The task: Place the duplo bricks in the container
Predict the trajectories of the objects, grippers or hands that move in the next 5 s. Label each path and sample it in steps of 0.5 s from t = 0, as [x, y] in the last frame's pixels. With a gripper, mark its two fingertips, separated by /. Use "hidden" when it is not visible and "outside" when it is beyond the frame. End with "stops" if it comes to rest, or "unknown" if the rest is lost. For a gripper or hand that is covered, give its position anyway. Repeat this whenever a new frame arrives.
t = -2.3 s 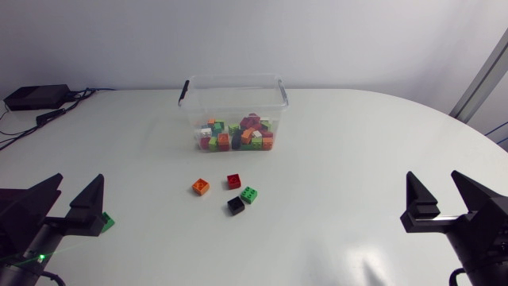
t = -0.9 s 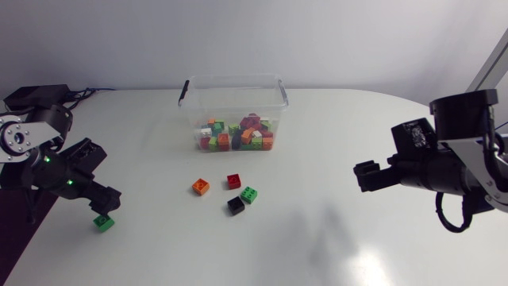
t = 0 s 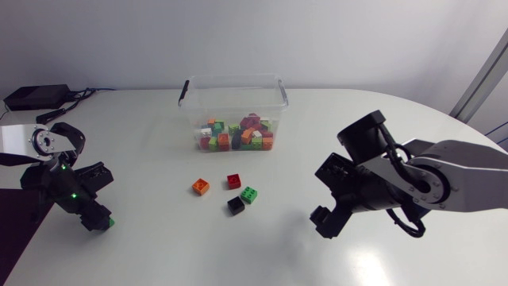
green duplo brick: [104, 222] [108, 203] [120, 170] [133, 138] [158, 100] [196, 79] [221, 110] [230, 123] stops
green duplo brick: [249, 195] [249, 195] [249, 195] [249, 195] [259, 185] [278, 156] [277, 107] [267, 88] [246, 121] [242, 130] [242, 130]
robot's left gripper: [98, 220]/[110, 231] [106, 222]/[112, 228] [117, 176]/[124, 182] [131, 148]/[138, 154] [149, 109]/[157, 114] [197, 90]/[206, 93] [189, 86]/[213, 94] [166, 135]/[188, 154] [169, 174]/[187, 197] [183, 185]/[201, 206] [194, 180]/[211, 196]
robot's right gripper: [311, 221]/[332, 194] [274, 217]/[291, 191] [253, 207]/[269, 185] [245, 205]/[258, 187] [249, 204]/[255, 196] [271, 160]/[279, 153] [266, 113]/[275, 107] [257, 89]/[266, 85] [250, 60]/[260, 57] [241, 59]/[268, 51] [265, 102]/[295, 90]

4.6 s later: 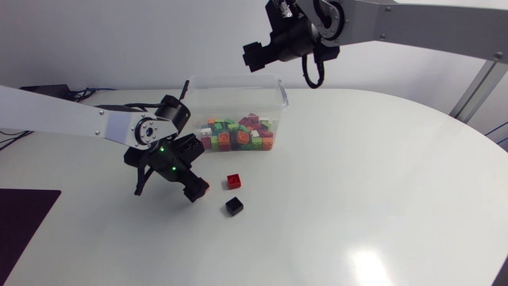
orange duplo brick: [201, 187] [200, 188] [185, 160] [169, 132] [170, 105] [172, 78] [189, 69] [216, 125] [229, 130] [229, 130] hidden
red duplo brick: [233, 181] [233, 181] [233, 181] [233, 181] [234, 181] [235, 180] [245, 168] [283, 112] [280, 70] [280, 52] [275, 55]
robot's left gripper: [184, 180]/[203, 200] [196, 182]/[212, 196] [190, 183]/[198, 189] [168, 131]/[178, 136] [162, 90]/[173, 94] [162, 71]/[174, 75] [188, 69]/[198, 72] [195, 75]/[220, 81] [220, 137]/[242, 160] [220, 183]/[236, 207] [225, 203]/[239, 227]
robot's right gripper: [246, 64]/[274, 55] [267, 116]/[297, 104] [244, 169]/[274, 160] [221, 188]/[250, 177] [225, 185]/[249, 177] [231, 186]/[243, 182] [242, 173]/[253, 170] [277, 117]/[289, 116] [275, 75]/[287, 75] [274, 58]/[286, 59] [269, 60]/[281, 61]

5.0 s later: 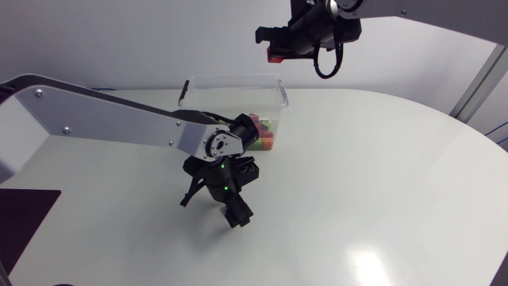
red duplo brick: [275, 55] [253, 85] [261, 111] [264, 116] stops
black duplo brick: [234, 209] [235, 209] [236, 209] [236, 209] [236, 209] [227, 182] [213, 107] [217, 62] [233, 122] [236, 118] [236, 118]
robot's left gripper: [225, 203]/[239, 227] [221, 211]/[227, 221] [214, 187]/[223, 199] [220, 207]/[239, 227] [227, 205]/[244, 220] [227, 191]/[237, 198] [210, 109]/[222, 113] [214, 61]/[226, 64] [197, 68]/[225, 76] [123, 47]/[163, 59] [70, 87]/[119, 102]
robot's right gripper: [269, 60]/[281, 61] [250, 78]/[265, 78] [252, 80]/[281, 81] [288, 70]/[324, 72] [343, 75]/[383, 77] [371, 117]/[412, 115] [389, 144]/[435, 138] [385, 172]/[431, 163] [396, 178]/[446, 170] [400, 177]/[451, 170] [400, 178]/[451, 170]

